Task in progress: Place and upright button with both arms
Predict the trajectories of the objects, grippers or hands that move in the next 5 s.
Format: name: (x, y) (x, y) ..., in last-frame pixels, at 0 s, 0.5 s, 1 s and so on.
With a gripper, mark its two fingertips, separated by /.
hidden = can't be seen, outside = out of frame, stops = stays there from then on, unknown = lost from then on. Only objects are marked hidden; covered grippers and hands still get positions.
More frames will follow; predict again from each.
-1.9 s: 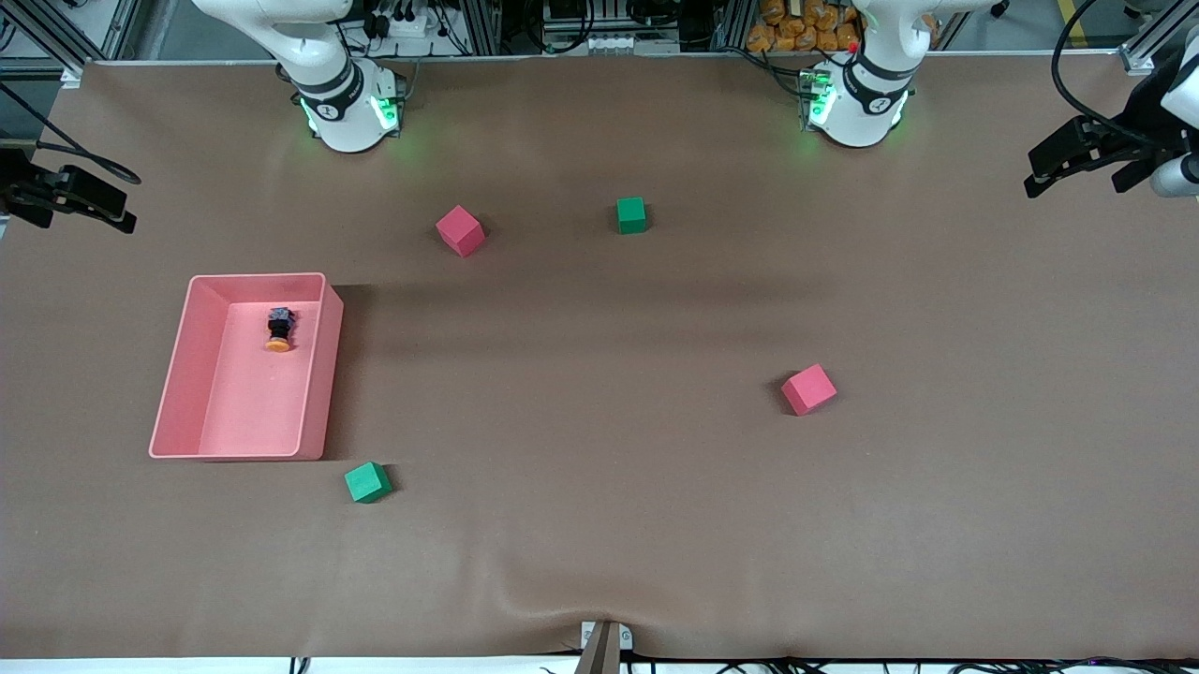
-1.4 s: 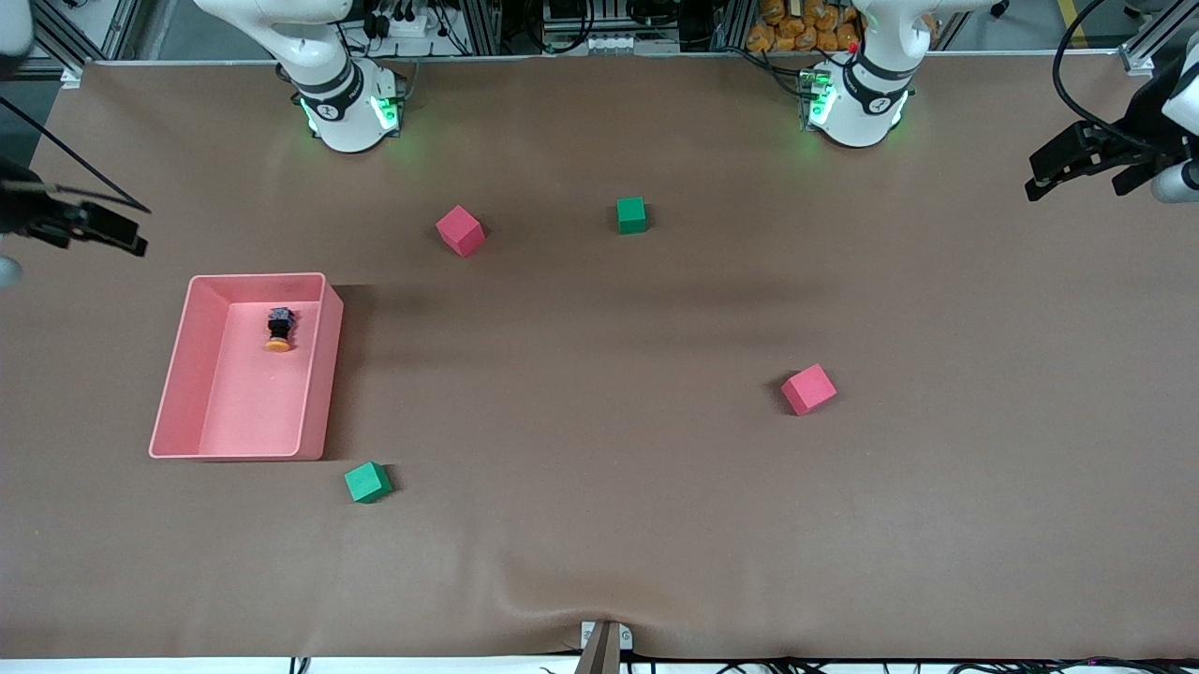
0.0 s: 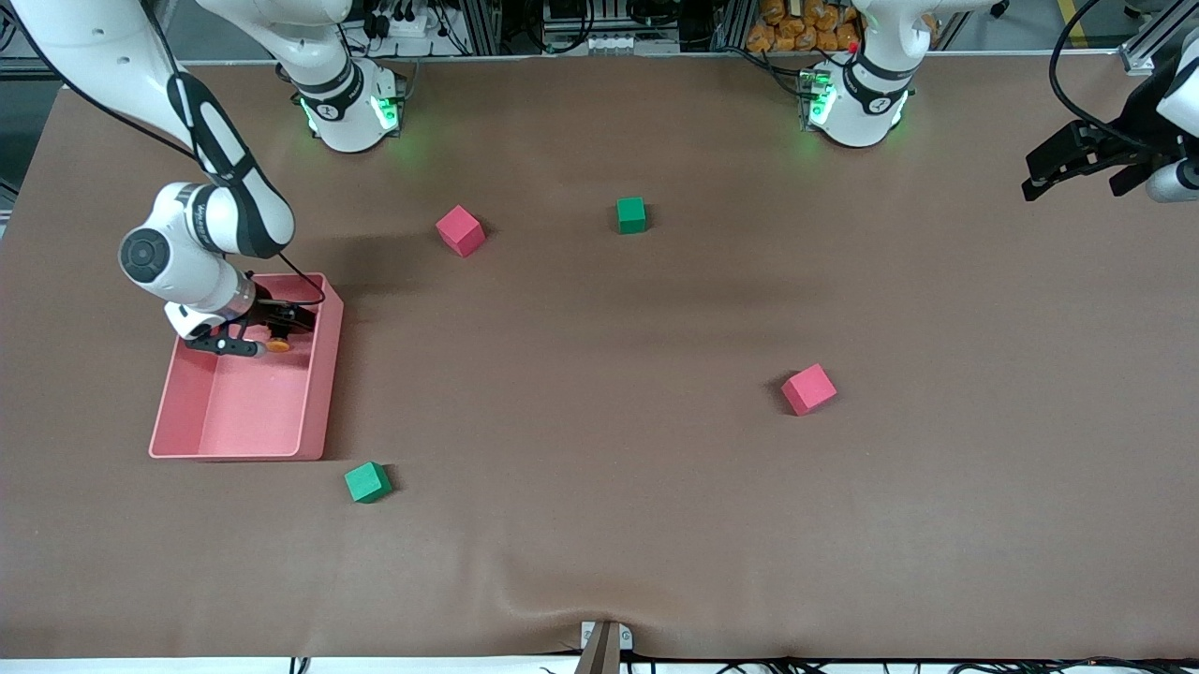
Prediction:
black push button with orange cap: (279, 330) (280, 331) (270, 338) (255, 353) (340, 374) (481, 391) (578, 391) (596, 388) stops
robot's left gripper: (1030, 195)/(1111, 189) (1019, 193)/(1101, 189) (1008, 192)/(1090, 189) (1003, 191)/(1085, 189) (1000, 192)/(1083, 189) (994, 196)/(1076, 195) (977, 195)/(1059, 195) (954, 205)/(1034, 207) (955, 205)/(1034, 207) (941, 201)/(1021, 205) (933, 200)/(1013, 205)
robot's right gripper: (263, 320)/(307, 325) (269, 323)/(305, 327) (272, 329)/(292, 331) (239, 346)/(262, 348) (305, 369)/(331, 367) (487, 377)/(512, 378) (567, 394)/(590, 394) (574, 385)/(613, 384) (488, 400)/(545, 406) (288, 397)/(349, 399) (134, 330)/(201, 325)

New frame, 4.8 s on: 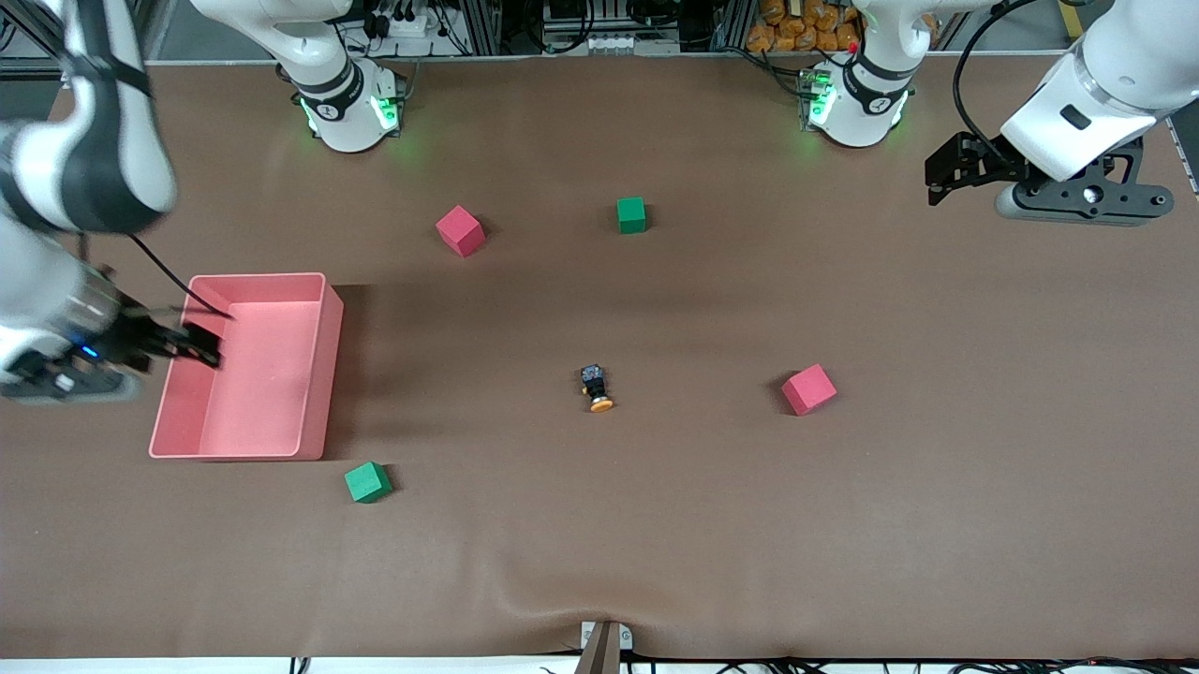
robot's left gripper: (934, 199)/(1014, 205) (931, 202)/(1010, 208) (920, 203)/(999, 209) (914, 201)/(993, 208) (911, 200)/(990, 208) (905, 198)/(984, 207) (900, 199)/(978, 209) (892, 200)/(970, 211) (871, 196)/(948, 210) (869, 192)/(946, 206) (891, 198)/(969, 209)
robot's right gripper: (148, 363)/(214, 360) (134, 298)/(204, 291) (71, 255)/(145, 253) (70, 221)/(144, 224) stops

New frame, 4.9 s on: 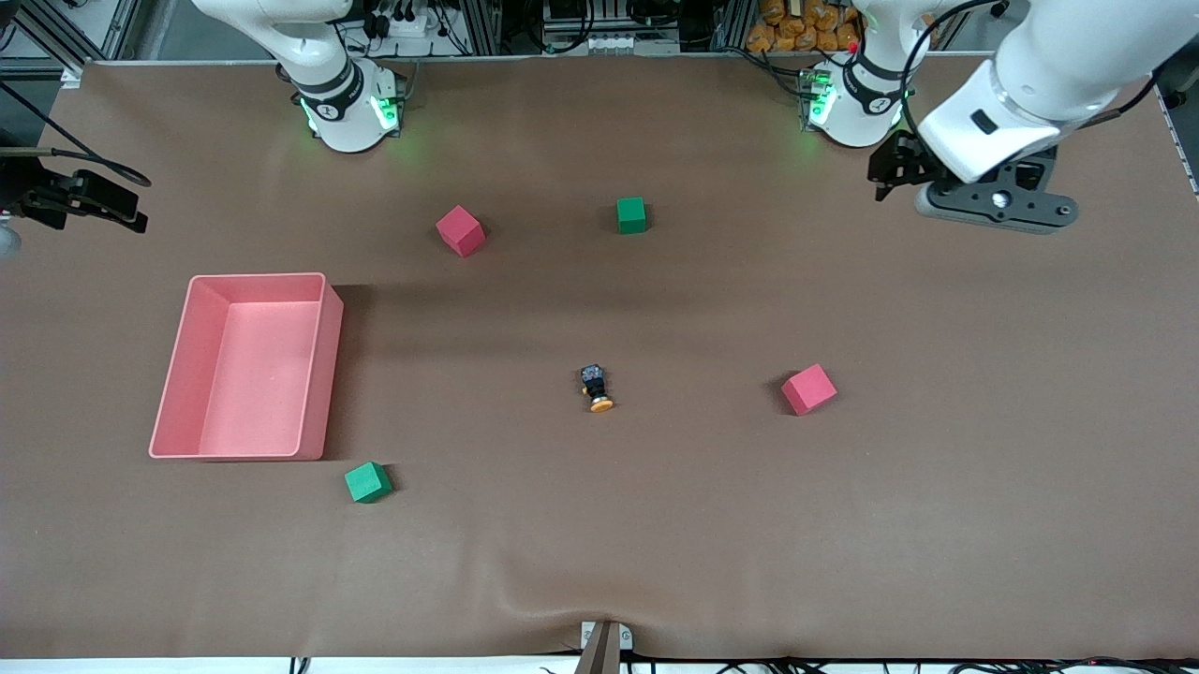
robot's left gripper: (881, 195)/(959, 207) (890, 201)/(968, 212) (811, 233)/(881, 247) (672, 281)/(733, 286) (625, 308)/(681, 312) (582, 332)/(635, 333) (566, 352)/(615, 354) (569, 367)/(616, 367) (575, 380)/(617, 372) stops
robot's right gripper: (67, 222)/(141, 225) (67, 222)/(141, 225) (67, 223)/(141, 226) (67, 223)/(141, 226) (67, 224)/(141, 227) (67, 224)/(141, 227) (69, 227)/(143, 230) (71, 228)/(145, 231) (75, 232)/(148, 235) (74, 234)/(148, 237) (77, 244)/(152, 244)

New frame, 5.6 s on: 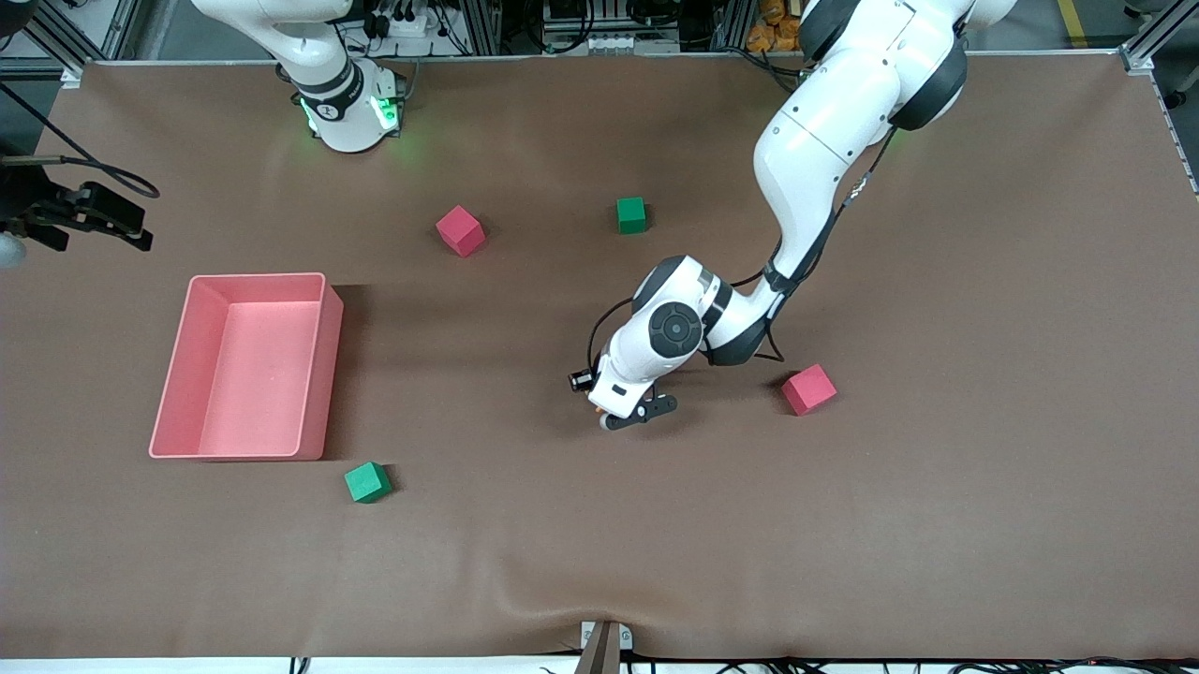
black push button with orange cap: hidden (551, 369) (536, 337) (541, 309) (545, 301) (556, 307) (568, 319) stops
robot's left gripper: (580, 386)/(600, 379) (545, 368)/(567, 364) (513, 318)/(537, 318) (527, 306)/(550, 301) (532, 303)/(554, 298) (554, 322)/(575, 318) (563, 332)/(584, 329) (540, 307)/(585, 298) (496, 227)/(542, 214) (481, 193)/(531, 176) (490, 185)/(548, 167)

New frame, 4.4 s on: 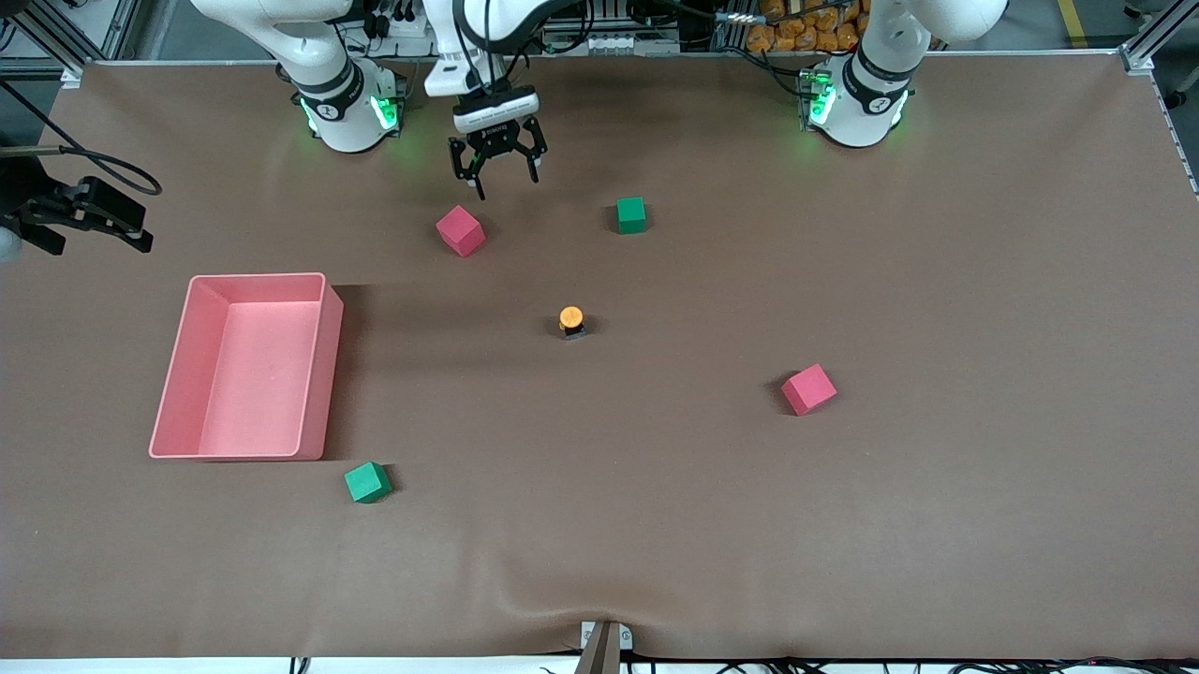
robot's left gripper: (484, 198)/(532, 182) (485, 185)/(541, 167) (541, 200)/(604, 178) (616, 239)/(681, 212) (711, 276)/(779, 250) (765, 258)/(840, 244) (913, 196)/(998, 202) (935, 187)/(1019, 191) (950, 196)/(1033, 204) stops
robot's right gripper: (65, 247)/(146, 245) (64, 247)/(145, 245) (64, 248)/(145, 246) (67, 248)/(148, 246) (68, 248)/(150, 245) (60, 247)/(141, 245) (54, 241)/(135, 240) (42, 230)/(121, 232) (32, 229)/(111, 232) stops

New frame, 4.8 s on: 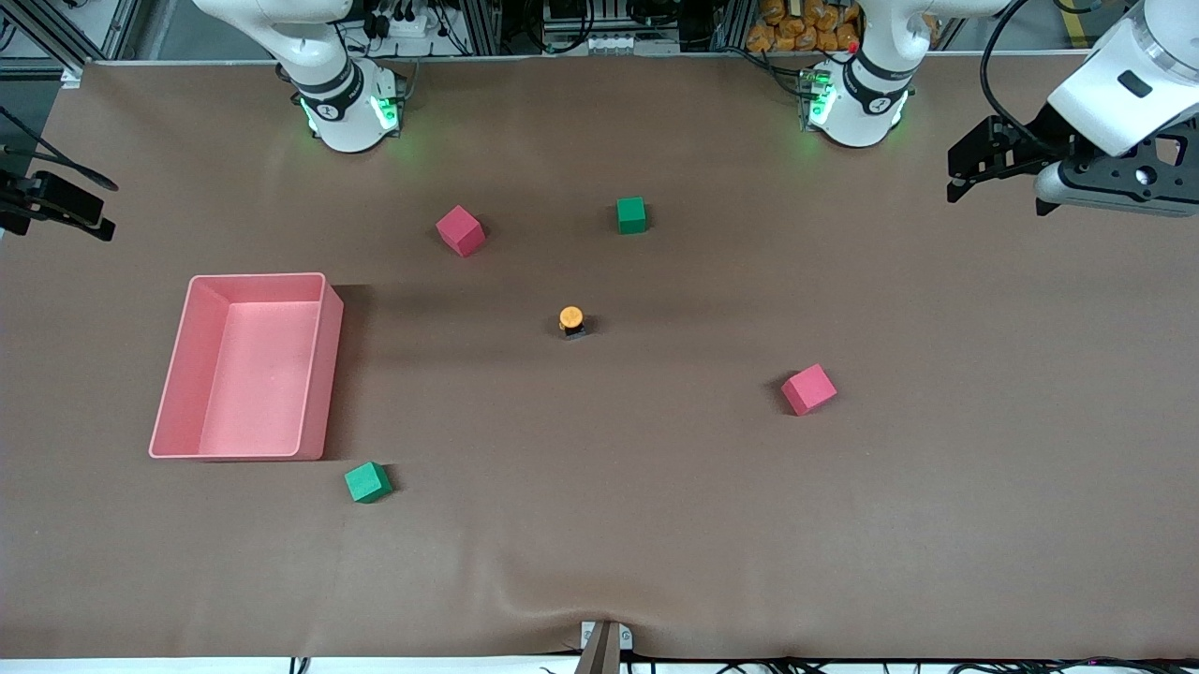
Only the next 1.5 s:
robot's left gripper: (952, 196)/(1035, 207) (954, 187)/(1037, 196) (955, 185)/(1038, 192) (974, 174)/(1055, 178)

